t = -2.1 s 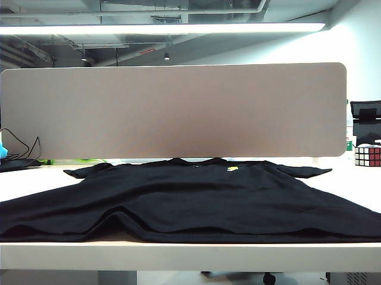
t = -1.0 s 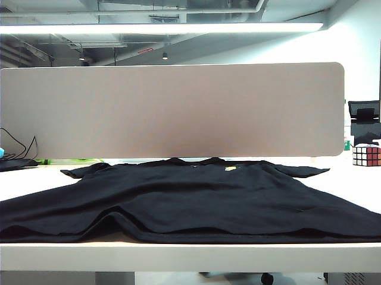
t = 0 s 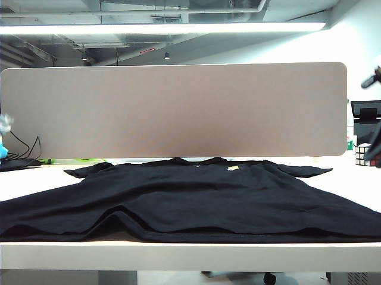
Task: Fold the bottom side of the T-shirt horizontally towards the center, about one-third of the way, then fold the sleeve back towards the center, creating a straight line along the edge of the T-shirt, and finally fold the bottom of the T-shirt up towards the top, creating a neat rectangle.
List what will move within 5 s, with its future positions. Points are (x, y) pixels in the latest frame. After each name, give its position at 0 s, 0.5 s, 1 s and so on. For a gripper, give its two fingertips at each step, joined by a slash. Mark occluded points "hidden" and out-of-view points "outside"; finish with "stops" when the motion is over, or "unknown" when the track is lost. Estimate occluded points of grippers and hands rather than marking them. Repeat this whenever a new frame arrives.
robot's left gripper: outside/(4, 141) outside outside outside outside outside/(5, 221) outside outside outside outside outside
robot's right gripper: (365, 160)/(378, 169) (378, 186)/outside outside outside outside outside outside outside outside (380, 204)/outside (377, 205)/outside

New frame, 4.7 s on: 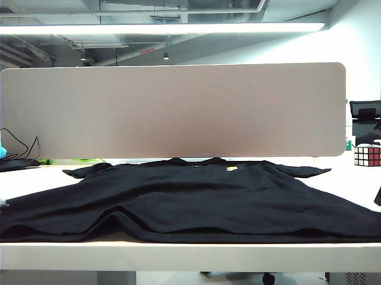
black T-shirt: (192, 201) (192, 201) (192, 201) (191, 200) (189, 194) (182, 159) (182, 120) (183, 137) (192, 170) (196, 184) (194, 195)
robot's left gripper: outside outside outside outside outside outside outside outside (56, 129)/(58, 128) (37, 153)/(65, 135) outside/(26, 148)
robot's right gripper: (379, 205)/outside outside outside outside outside outside outside (368, 7)/(370, 10) (323, 108)/(324, 110) (318, 94)/(347, 115) (347, 128)/(374, 146)

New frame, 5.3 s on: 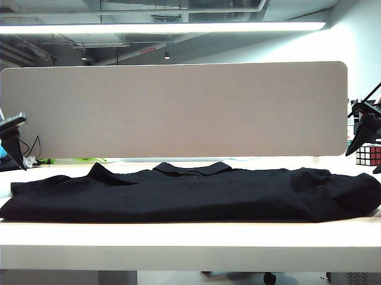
robot's left gripper: outside/(28, 172) (2, 194)/(34, 177) (35, 194)/(61, 177) (54, 191)/(55, 190) (90, 131)/(91, 130) (144, 163)/(145, 163) (74, 130)/(104, 121) outside/(12, 169) outside/(7, 201) outside/(19, 190) outside/(34, 194)
robot's right gripper: (347, 155)/(374, 173) (356, 165)/outside (340, 171)/(366, 187) (352, 184)/(355, 185) (306, 126)/(308, 128) (222, 144)/(224, 146) (238, 88)/(262, 108) (355, 90)/outside (371, 148)/outside (363, 170)/outside (351, 183)/outside

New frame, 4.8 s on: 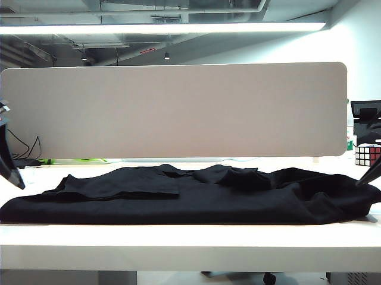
black T-shirt: (194, 198) (194, 198) (196, 196) (194, 188) (187, 143) (186, 134) (189, 156) (183, 166) (180, 181) stops
robot's left gripper: outside/(24, 195) (3, 227)/(45, 193) (26, 226)/(38, 217) (22, 198)/(25, 196) outside (22, 98)/(25, 97) (88, 130)/(89, 129) (86, 131)/(89, 130) (31, 133)/(57, 122) (32, 53)/(33, 53) outside
robot's right gripper: (358, 185)/outside (349, 180)/(378, 218) (359, 191)/(365, 199) (353, 161)/(354, 164) outside (349, 57)/(351, 60) (312, 99)/(313, 101) (304, 119)/(307, 124) (310, 76)/(315, 92) (323, 14)/(323, 16) outside

